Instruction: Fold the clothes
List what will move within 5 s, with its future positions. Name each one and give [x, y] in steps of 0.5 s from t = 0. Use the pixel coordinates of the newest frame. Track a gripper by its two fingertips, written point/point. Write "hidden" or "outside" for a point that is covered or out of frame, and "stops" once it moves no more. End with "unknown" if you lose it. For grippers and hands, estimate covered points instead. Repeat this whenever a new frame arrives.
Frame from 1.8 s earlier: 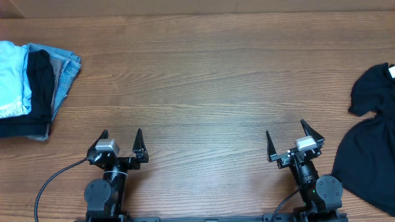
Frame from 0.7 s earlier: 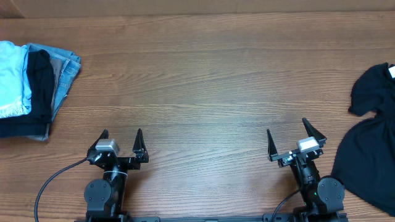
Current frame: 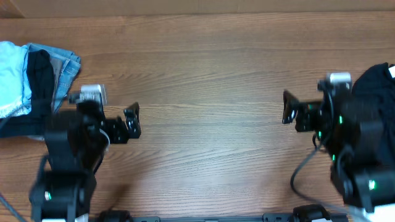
black t-shirt: [381, 139] [381, 139] [381, 139] [327, 126] [273, 113] [252, 107] [252, 107] [248, 108] [223, 106] [193, 104] [193, 104]
robot's left gripper: [101, 108]/[137, 106] [103, 102]/[139, 99] [103, 102]/[139, 99] [102, 97]/[138, 95] [101, 94]/[138, 92] [124, 54]/[159, 58] [180, 70]/[201, 71] [189, 70]/[210, 71] [123, 79]/[142, 68] [99, 55]/[126, 41] [98, 58]/[126, 44]
robot's right gripper: [284, 94]/[322, 91] [367, 68]/outside [351, 89]/[369, 100] [279, 51]/[280, 51] [169, 115]/[174, 109] [293, 47]/[326, 53] [315, 55]/[347, 67] [315, 55]/[347, 67] [315, 55]/[347, 67] [278, 71]/[294, 76] [272, 75]/[285, 80]

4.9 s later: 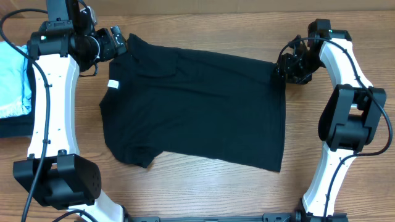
black t-shirt: [193, 104] [193, 104] [194, 103] [195, 102] [195, 102] [195, 102] [195, 102] [195, 102] [195, 102] [197, 92] [197, 86]
robot's left gripper: [98, 58]/[126, 44] [98, 58]/[126, 44] [98, 59]/[126, 45] [98, 100]/[128, 87] [100, 140]/[132, 126] [129, 168]/[155, 155] [129, 168]/[154, 155] [129, 163]/[146, 155] [136, 155]/[150, 145] [133, 123]/[133, 123] [111, 107]/[111, 107]
robot's right gripper: [272, 76]/[285, 80] [274, 83]/[274, 83] [273, 31]/[289, 41] [317, 70]/[346, 86] [304, 113]/[332, 132] [268, 150]/[284, 172] [275, 164]/[275, 164] [276, 163]/[276, 163] [276, 163]/[276, 163] [284, 142]/[284, 142] [298, 116]/[299, 117]

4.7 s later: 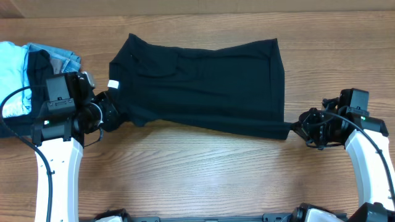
robot's left gripper: [115, 107]/[115, 107] [107, 104]/[108, 104] [108, 93]/[108, 93] [112, 82]/[113, 82] [116, 89]/[117, 88] [111, 87]/[123, 80] [122, 112]/[135, 104] [132, 102]/[141, 97] [126, 112]/[136, 106] [126, 140]/[130, 138] [108, 81]/[129, 72]
robot's right gripper: [291, 127]/[291, 127] [300, 111]/[300, 111] [286, 106]/[286, 106] [290, 103]/[290, 103] [289, 103]/[290, 103] [279, 104]/[292, 110] [278, 114]/[291, 120] [278, 113]/[291, 120] [278, 115]/[291, 122] [281, 112]/[296, 119] [290, 71]/[317, 80]

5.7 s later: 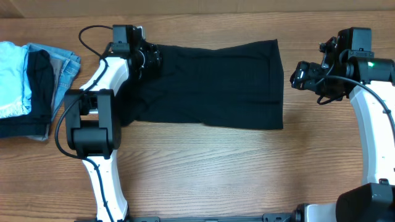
black t-shirt: [196, 84] [196, 85] [196, 86] [196, 86] [196, 86] [196, 87] [192, 90] [188, 94] [187, 97] [199, 95] [211, 94]
robot's left gripper: [144, 58]/[161, 54] [151, 63]/[151, 63] [147, 63]/[147, 63] [147, 64]/[147, 64] [147, 64]/[147, 64] [149, 61]/[149, 61] [125, 79]/[125, 79] [120, 86]/[120, 86] [114, 93]/[125, 87] [108, 96]/[126, 87] [108, 97]/[126, 88]
robot's right gripper: [291, 80]/[318, 88] [302, 68]/[309, 70] [275, 42]/[297, 44] [264, 48]/[283, 49] [271, 50]/[272, 50] [285, 49]/[285, 49] [289, 81]/[290, 81] [286, 86]/[296, 87] [285, 86]/[295, 87] [281, 98]/[302, 109] [265, 101]/[268, 103]

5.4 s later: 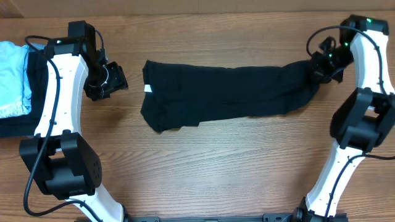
black t-shirt: [222, 93] [215, 94] [209, 94] [199, 95] [174, 96] [148, 98] [162, 98] [180, 102] [183, 102] stops
robot's left gripper: [110, 95]/[127, 88] [110, 95]/[127, 88] [115, 96]/[138, 86] [142, 98]/[165, 94] [166, 102]/[169, 101] [107, 98]/[107, 98] [158, 75]/[159, 75] [178, 84]/[180, 84] [207, 103]/[221, 106] [135, 84]/[152, 80] [86, 89]/[103, 78]
robot's right gripper: [305, 82]/[306, 82] [230, 96]/[243, 93] [268, 73]/[286, 74] [269, 73]/[287, 74] [269, 73]/[287, 74] [269, 74]/[287, 75] [269, 76]/[287, 77] [269, 76]/[287, 77] [269, 76]/[287, 77] [229, 85]/[247, 80] [181, 103]/[195, 87]

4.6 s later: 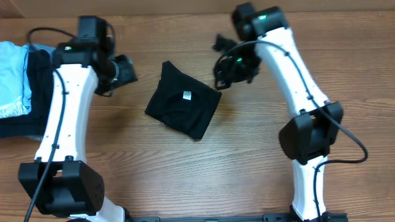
black t-shirt: [183, 102] [183, 102] [191, 98] [201, 92] [201, 92] [201, 95] [202, 105] [202, 106] [201, 112] [201, 113] [202, 110]
robot's left gripper: [115, 84]/[133, 76] [86, 89]/[103, 78] [88, 90]/[104, 78] [99, 83]/[119, 74] [118, 72]/[140, 68] [118, 71]/[140, 67] [121, 71]/[142, 68] [180, 80]/[197, 84] [170, 114]/[189, 118] [167, 122]/[184, 126] [168, 76]/[190, 82]
robot's right gripper: [215, 90]/[232, 82] [181, 102]/[193, 87] [239, 70]/[248, 70] [240, 80]/[257, 80] [212, 111]/[230, 114] [209, 129]/[210, 129] [233, 122]/[247, 119] [197, 111]/[197, 111] [212, 135]/[213, 135] [234, 125]/[237, 124] [238, 122]/[243, 120]

